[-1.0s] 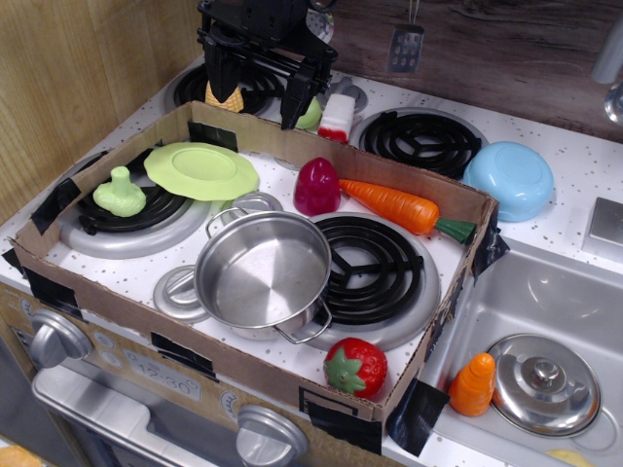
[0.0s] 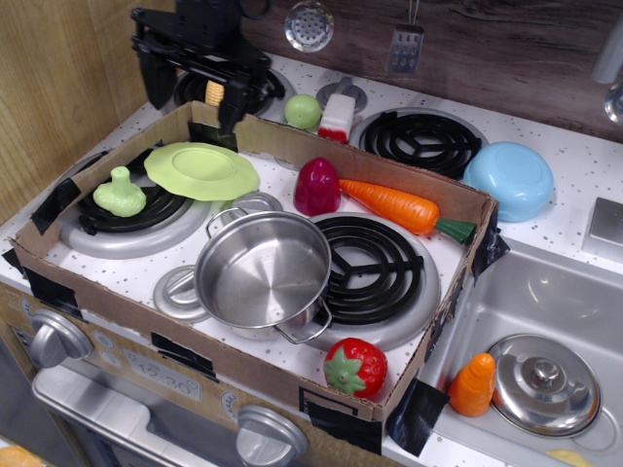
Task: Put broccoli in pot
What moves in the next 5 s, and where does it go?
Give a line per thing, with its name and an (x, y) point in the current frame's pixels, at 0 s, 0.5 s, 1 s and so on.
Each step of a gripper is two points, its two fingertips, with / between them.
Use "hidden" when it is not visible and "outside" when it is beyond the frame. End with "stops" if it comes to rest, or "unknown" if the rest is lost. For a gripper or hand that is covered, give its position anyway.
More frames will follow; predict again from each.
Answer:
light green toy broccoli: (120, 195) (120, 195) (120, 195) (120, 195) (120, 195) (120, 195) (124, 194) (129, 184) (131, 138) (163, 138) (201, 160)
black robot gripper: (159, 108)/(225, 134) (114, 125)/(183, 150) (79, 143)/(149, 166) (76, 150)/(144, 174) (78, 161)/(144, 185) (87, 179)/(151, 202) (103, 187)/(141, 199) (115, 178)/(139, 185) (118, 129)/(143, 137) (148, 131)/(177, 139) (185, 153)/(215, 160)

